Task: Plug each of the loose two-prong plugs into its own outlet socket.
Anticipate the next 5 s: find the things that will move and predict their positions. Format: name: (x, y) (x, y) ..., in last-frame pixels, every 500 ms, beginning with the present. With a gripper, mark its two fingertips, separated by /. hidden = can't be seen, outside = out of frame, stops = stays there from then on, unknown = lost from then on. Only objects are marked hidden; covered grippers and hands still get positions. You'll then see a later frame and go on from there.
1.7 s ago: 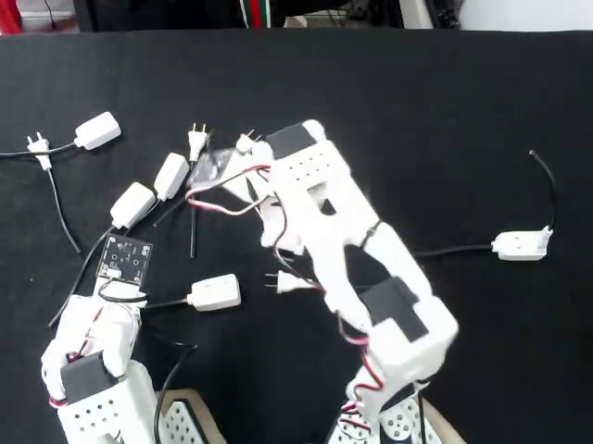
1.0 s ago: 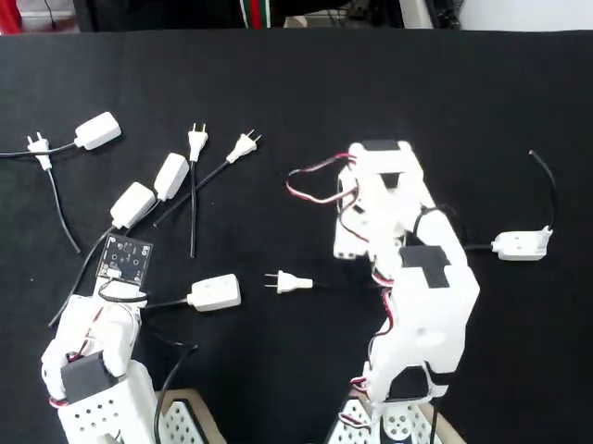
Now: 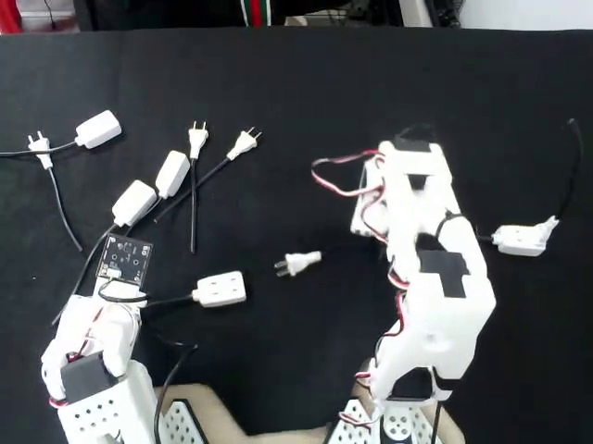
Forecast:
white two-prong plug: (300, 263) (296, 264) (296, 265) (296, 265) (296, 265) (296, 265) (296, 265) (292, 268) (285, 275) hidden hidden
right gripper: (401, 229)/(379, 233) (395, 202)/(368, 204) (417, 207)/(389, 205) (419, 216)/(393, 208) (419, 214)/(397, 205) (428, 187)/(406, 179) (384, 200)/(358, 199) (351, 217)/(327, 221) (325, 236)/(306, 244) (317, 236)/(301, 247) (320, 225)/(304, 235)

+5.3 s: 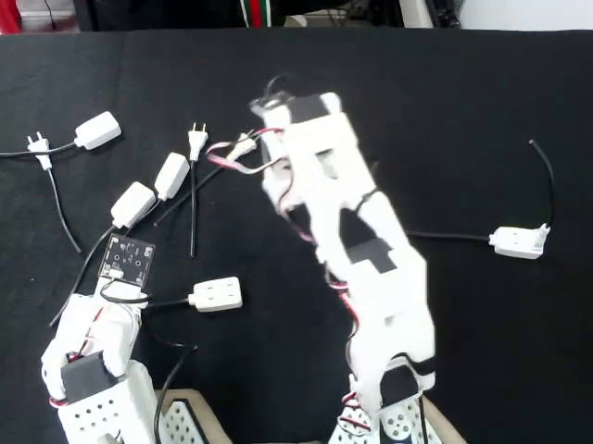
white two-prong plug: hidden hidden (321, 246) (319, 245) (295, 211) (255, 157) (275, 172) (254, 206) (247, 221) (249, 227) (243, 242)
left gripper: (123, 292)/(132, 295) (123, 292)/(132, 295) (123, 292)/(132, 295) (123, 292)/(132, 295) (131, 272)/(140, 274) (143, 238)/(155, 239) (170, 219)/(219, 226) (196, 224)/(241, 246) (193, 222)/(234, 247) (186, 223)/(232, 245) (148, 245)/(193, 267)
right gripper: (322, 218)/(307, 228) (327, 226)/(309, 237) (331, 234)/(312, 245) (329, 239)/(313, 248) (303, 207)/(288, 216) (262, 153)/(248, 162) (281, 166)/(258, 175) (260, 195)/(237, 204) (251, 211)/(232, 219) (249, 216)/(234, 225) (245, 233)/(229, 242)

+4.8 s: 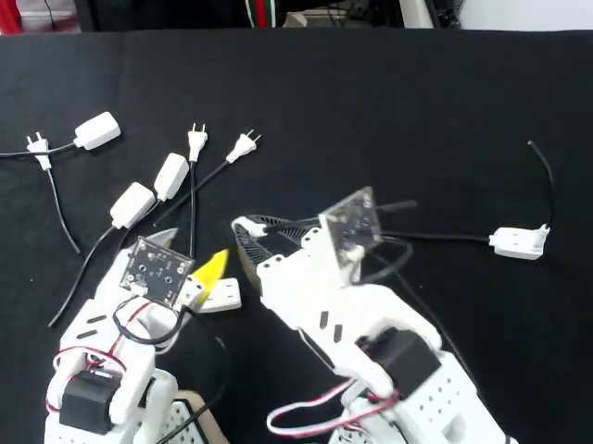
white two-prong plug: (249, 227) (234, 265) hidden hidden hidden hidden hidden hidden hidden (250, 285) (252, 283)
white outlet socket: (216, 295) (216, 295) (216, 295) (217, 295) (219, 296) (219, 300) (222, 310) (223, 314) (222, 307) stops
left gripper: (178, 228)/(228, 249) (104, 271)/(142, 294) (109, 279)/(149, 296) (112, 284)/(154, 297) stops
right gripper: (249, 216)/(233, 226) (239, 258)/(223, 266) (243, 273)/(229, 281) (247, 281)/(234, 291) (252, 282)/(239, 291) (244, 279)/(232, 290) (248, 287)/(237, 298) (251, 290)/(239, 302) (263, 282)/(249, 310) (269, 277)/(251, 305) (287, 263)/(256, 274)

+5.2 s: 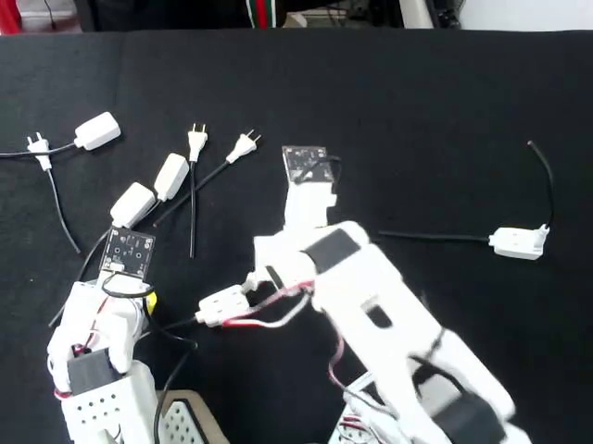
white two-prong plug: (253, 282) (253, 279) (253, 276) (249, 270) (243, 261) (239, 258) (236, 258) (244, 258) (284, 265) (321, 273) hidden
right gripper: (295, 257)/(258, 262) (287, 262)/(251, 261) (280, 267)/(245, 261) (278, 265)/(246, 259) (280, 257)/(250, 256) (276, 255)/(249, 253) (268, 256)/(244, 250) (268, 250)/(247, 245) (293, 246)/(276, 251) (320, 267)/(304, 277) (321, 281)/(302, 295)

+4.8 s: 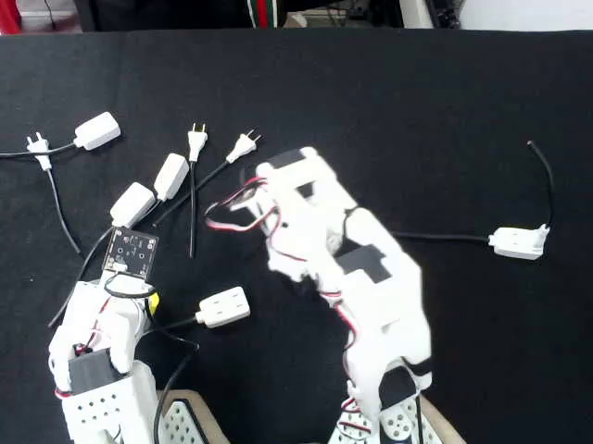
white two-prong plug: hidden hidden hidden hidden (329, 293) (331, 295) (333, 298) (323, 261) (313, 225) (311, 194) (335, 189)
left gripper: (115, 285)/(158, 298) (115, 285)/(154, 300) (115, 285)/(152, 301) (114, 285)/(152, 301) (114, 285)/(151, 301) (114, 285)/(151, 301) (114, 285)/(151, 301) (116, 285)/(153, 301) (117, 286)/(154, 301) (127, 286)/(162, 305) (167, 289)/(196, 321)
right gripper: (322, 279)/(304, 293) (320, 283)/(300, 297) (322, 286)/(301, 300) (326, 287)/(306, 302) (331, 288)/(311, 304) (334, 290)/(316, 303) (336, 291)/(322, 302) (328, 254)/(311, 263) (319, 217)/(301, 224) (317, 186)/(298, 192) (342, 184)/(324, 188)

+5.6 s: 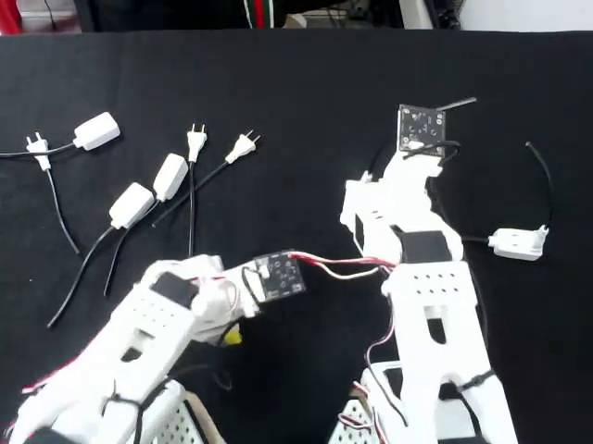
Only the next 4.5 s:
white two-prong plug: (365, 182) (369, 176) (368, 176) (362, 182) (365, 182) (368, 181) (368, 181) (387, 180) (376, 186) (331, 210)
left gripper: (216, 291)/(237, 340) (212, 293)/(231, 339) (202, 297)/(218, 343) (191, 303)/(187, 339) (202, 301)/(198, 335) (212, 300)/(208, 331) (231, 264)/(239, 291) (253, 260)/(269, 287) (238, 255)/(275, 308) (178, 238)/(237, 268)
right gripper: (372, 180)/(356, 182) (375, 176)/(356, 176) (375, 176)/(354, 177) (368, 181)/(348, 184) (371, 181)/(351, 183) (374, 180)/(354, 182) (374, 180)/(354, 182) (394, 180)/(373, 180) (383, 186)/(363, 187) (338, 207)/(321, 213)

